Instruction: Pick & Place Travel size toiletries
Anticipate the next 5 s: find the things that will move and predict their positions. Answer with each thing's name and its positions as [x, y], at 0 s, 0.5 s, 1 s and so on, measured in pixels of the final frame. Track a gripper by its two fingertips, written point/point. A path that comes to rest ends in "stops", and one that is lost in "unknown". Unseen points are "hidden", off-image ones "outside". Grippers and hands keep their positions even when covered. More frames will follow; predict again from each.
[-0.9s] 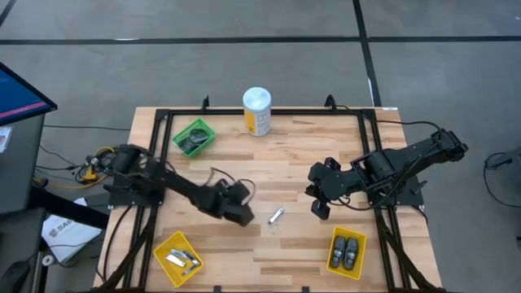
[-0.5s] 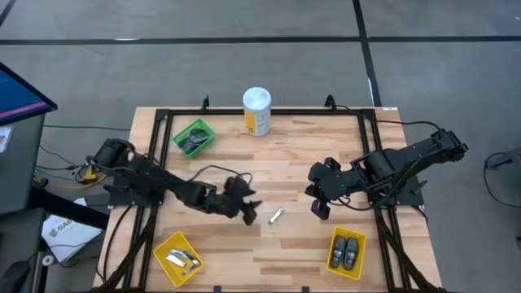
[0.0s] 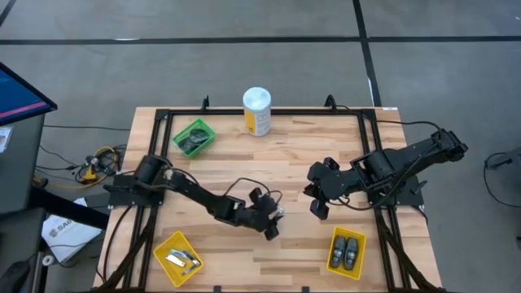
silver nail clipper: [276, 216] [276, 216] [272, 215] [266, 214] [207, 193] [183, 235] [186, 257] [182, 264] [174, 263] stops
robot's left gripper: [278, 205]/[282, 215] [275, 212]/[280, 222] [272, 215]/[272, 216] [268, 216]/[269, 218] [212, 195]/[211, 197] [183, 234]/[182, 236] [176, 270]/[174, 273] [180, 262]/[178, 265] [180, 260]/[176, 268] [187, 251]/[183, 262] [165, 169]/[158, 170]
robot's right gripper: [304, 193]/[305, 191] [304, 193]/[305, 190] [304, 193]/[305, 190] [303, 193]/[304, 191] [299, 192]/[300, 190] [298, 187]/[299, 185] [297, 184]/[298, 182] [294, 183]/[295, 181] [294, 184]/[295, 182] [293, 183]/[294, 181] [323, 150]/[323, 147]

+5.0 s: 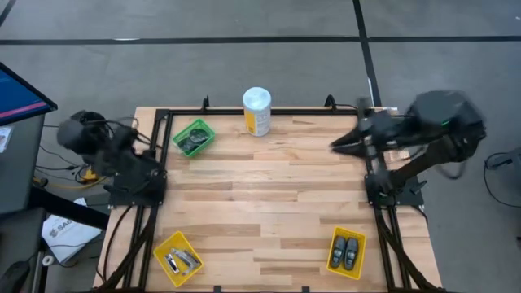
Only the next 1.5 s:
robot's left gripper: [165, 169]/[158, 170] [135, 175]/[124, 180] [144, 208]/[134, 212] [148, 232]/[138, 235]
robot's right gripper: [323, 150]/[323, 147] [397, 119]/[396, 116] [369, 157]/[368, 155] [335, 186]/[334, 184]

